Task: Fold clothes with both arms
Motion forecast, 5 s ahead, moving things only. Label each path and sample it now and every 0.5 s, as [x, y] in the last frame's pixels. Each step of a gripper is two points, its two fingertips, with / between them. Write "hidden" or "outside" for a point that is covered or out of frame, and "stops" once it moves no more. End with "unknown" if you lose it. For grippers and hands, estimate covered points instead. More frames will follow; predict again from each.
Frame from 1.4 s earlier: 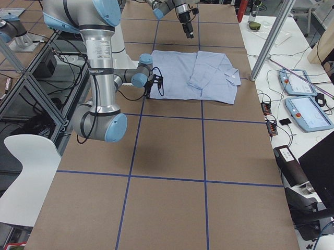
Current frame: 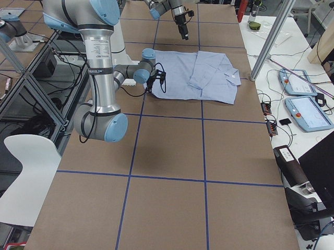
robot's left gripper: [179, 42]/[181, 44] [168, 47]/[170, 50] [163, 46]/[164, 49] [159, 48]/[160, 51] [157, 48]/[158, 52] [155, 49]/[156, 53] stops

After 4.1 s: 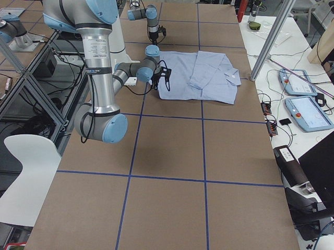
light blue shirt: [196, 76] [196, 76] [196, 76] [196, 76] [195, 75] [193, 74] [191, 73] [186, 73] [181, 75] [182, 75] [187, 75]
robot's left gripper: [155, 51]/[156, 53] [155, 51]/[156, 53] [155, 52]/[155, 52] [155, 51]/[155, 51] [155, 48]/[155, 48] [154, 46]/[154, 46] [149, 44]/[149, 44] [139, 41]/[139, 41] [143, 44]/[143, 44] [161, 45]/[161, 45] [175, 46]/[175, 46]
robot's right gripper: [156, 90]/[156, 90] [156, 90]/[156, 90] [157, 90]/[157, 90] [157, 90]/[157, 90] [154, 89]/[154, 89] [152, 85]/[152, 86] [144, 80]/[144, 80] [134, 77]/[133, 77] [144, 79]/[144, 79] [160, 86]/[160, 86] [181, 84]/[181, 85]

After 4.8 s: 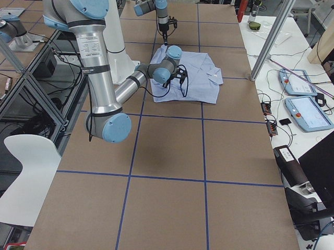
light blue shirt: [185, 76] [190, 75] [194, 74] [196, 75] stops
robot's left gripper: [169, 46]/[169, 46] [181, 43]/[181, 43] [193, 41]/[193, 41] [201, 44]/[201, 44] [206, 45]/[206, 45] [207, 47]/[207, 47] [207, 47]/[207, 47] [207, 43]/[208, 47] [205, 40]/[206, 44] stops
robot's right gripper: [170, 87]/[170, 87] [193, 82]/[193, 82] [207, 79]/[207, 79] [216, 83]/[216, 83] [218, 87]/[218, 87] [218, 88]/[218, 88] [218, 88]/[217, 89] [219, 85]/[215, 93] [207, 83]/[203, 94] [190, 89]/[186, 99] [184, 93]/[181, 102]

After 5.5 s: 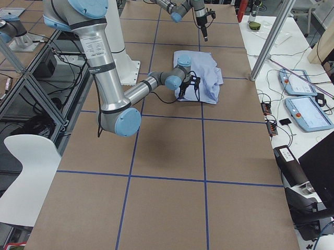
light blue shirt: [197, 77] [194, 79] [191, 81] [179, 84] [168, 88] [162, 90] stops
robot's left gripper: [205, 38]/[206, 42] [205, 38]/[206, 42] [205, 38]/[206, 41] [205, 37]/[206, 41] [204, 37]/[206, 40] [197, 39]/[198, 43] [177, 48]/[179, 50] [168, 53]/[173, 56] [163, 57]/[168, 61] stops
robot's right gripper: [184, 94]/[182, 99] [182, 96]/[182, 96] [164, 90]/[164, 91] [144, 86]/[143, 86] [127, 86]/[126, 86] [144, 78]/[140, 87] [166, 68]/[162, 80] [173, 64]/[169, 76] stops

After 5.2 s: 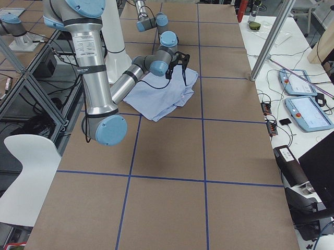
light blue shirt: [162, 90] [162, 90] [162, 90] [162, 90] [162, 90] [166, 87] [171, 85] [176, 82] [181, 81] [187, 79] [189, 79]
robot's left gripper: [165, 58]/[169, 62] [165, 59]/[169, 62] [166, 60]/[168, 62] [166, 60]/[168, 62] [167, 61]/[167, 61] [170, 60]/[170, 60] [185, 56]/[185, 56] [201, 58]/[201, 58] [214, 60]/[214, 60] [221, 60]/[221, 60] [221, 60]/[221, 60]

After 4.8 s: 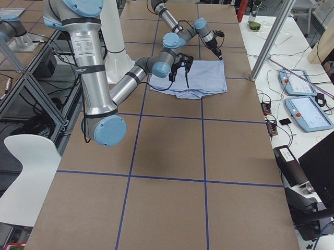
robot's left gripper: [221, 60]/[221, 60] [219, 59]/[221, 60] [213, 51]/[216, 52] [210, 48]/[213, 49] [192, 47]/[194, 48] [169, 52]/[172, 53] [160, 58]/[162, 60] [159, 62]/[161, 64] stops
robot's right gripper: [179, 68]/[174, 81] [181, 69]/[177, 81] [186, 69]/[182, 80] [188, 68]/[186, 78] [181, 67]/[178, 78] [173, 71]/[170, 82] stops

